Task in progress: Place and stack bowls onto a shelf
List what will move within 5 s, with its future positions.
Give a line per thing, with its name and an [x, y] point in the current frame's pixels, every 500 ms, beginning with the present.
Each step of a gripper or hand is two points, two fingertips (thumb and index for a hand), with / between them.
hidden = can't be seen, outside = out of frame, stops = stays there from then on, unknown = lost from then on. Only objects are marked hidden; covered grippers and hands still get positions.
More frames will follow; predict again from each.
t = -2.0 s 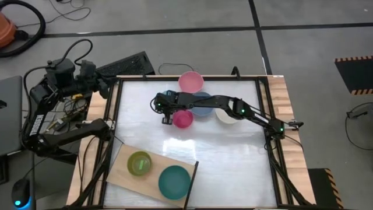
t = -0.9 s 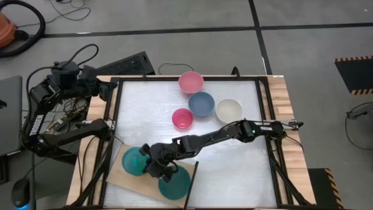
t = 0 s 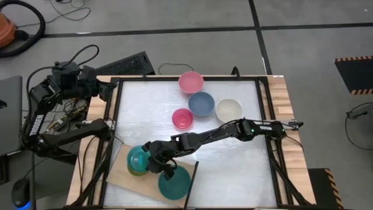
robot's right gripper: [146, 169]/[146, 169] [147, 170]/[147, 169] [147, 171]/[145, 168] [143, 154]/[141, 149] [166, 104]/[165, 98] [175, 120]/[174, 115] [176, 130]/[176, 126] [175, 131]/[175, 126] [176, 126]/[176, 121] [175, 126]/[176, 122] [175, 126]/[175, 126]

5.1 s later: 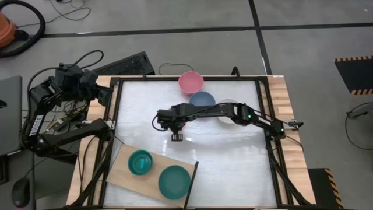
small translucent magenta bowl: [176, 118] [164, 132] [152, 147] [140, 161] stops
robot's left gripper: [111, 89]/[113, 90] [111, 89]/[113, 90] [111, 89]/[113, 90] [111, 89]/[113, 90] [111, 89]/[113, 90] [111, 89]/[113, 90] [111, 91]/[113, 92] [125, 112]/[125, 112] [129, 98]/[129, 98] [138, 114]/[138, 114] [143, 134]/[143, 134]
robot's right gripper: [174, 127]/[174, 127] [157, 135]/[157, 134] [148, 164]/[148, 164] [149, 171]/[149, 171] [151, 168]/[151, 167] [150, 168]/[147, 165] [164, 123]/[163, 118] [197, 86]/[198, 81] [204, 75]/[205, 71] [205, 74]/[206, 70] [196, 85]/[197, 81]

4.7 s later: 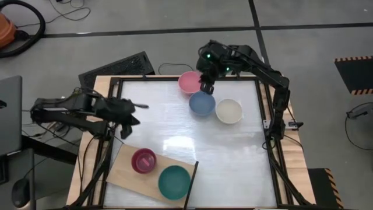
small translucent blue bowl: [143, 161] [143, 161] [143, 161] [138, 166] [137, 166] stops
small translucent magenta bowl: [143, 161] [143, 161] [143, 161] [138, 166] [137, 166] stops
large pink bowl: [191, 82] [191, 82] [191, 82] [191, 82] [191, 82] [191, 82] [191, 82] [187, 83] [184, 84] [183, 84] [185, 81]
human hand: outside outside outside outside outside outside [219, 209]/[217, 196] [217, 208]/[213, 195] [214, 207]/[208, 195] [211, 207]/[204, 195] [211, 207]/[204, 196]
robot's left gripper: [140, 122]/[140, 122] [148, 137]/[149, 138] [161, 147]/[161, 147] [155, 155]/[155, 155] [154, 152]/[154, 152] [146, 121]/[146, 121] [134, 107]/[134, 108] stops
robot's right gripper: [199, 81]/[201, 77] [196, 85]/[197, 81] [196, 86]/[197, 82] [196, 86]/[197, 82] [192, 87]/[194, 83] [201, 88]/[201, 82] [201, 88]/[200, 82] [204, 89]/[201, 83] [202, 88]/[199, 83] [197, 90]/[194, 85] [197, 92]/[194, 88]

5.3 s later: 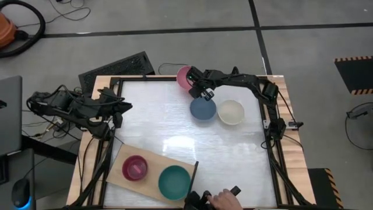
large pink bowl: [189, 78] [191, 82] [187, 114] [177, 159] [173, 173] [174, 177] stops
human hand: [212, 208]/[207, 197] [215, 209]/[211, 205] outside outside outside outside outside outside outside outside outside
robot's right gripper: [197, 88]/[196, 88] [199, 87]/[199, 87] [197, 125]/[197, 125] [190, 172]/[190, 171] [184, 176]/[184, 176] [186, 166]/[186, 166] [181, 160]/[181, 161] [183, 162]/[183, 162] [185, 166]/[185, 167] [183, 164]/[182, 165] [184, 168]/[183, 169]

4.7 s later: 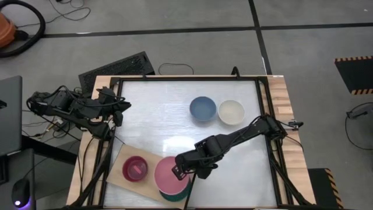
robot's right gripper: [182, 164]/[182, 164] [183, 167]/[183, 167] [185, 168]/[184, 169] [186, 172]/[185, 172] [188, 173]/[186, 173] [187, 171]/[184, 173] [186, 166]/[180, 167] [179, 132]/[175, 126] [191, 118]/[193, 113] [191, 121]/[193, 116] [192, 119]/[192, 119]

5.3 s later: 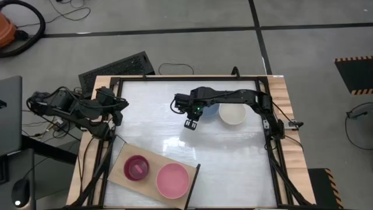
large blue bowl: [206, 105] [206, 105] [198, 102] [176, 126] [171, 165] [171, 175] [174, 176] stops
robot's right gripper: [193, 118]/[193, 117] [197, 115]/[200, 110] [195, 114]/[195, 114] [183, 133]/[182, 133] [187, 167]/[187, 167] [186, 170]/[186, 170] [188, 173]/[188, 173] stops

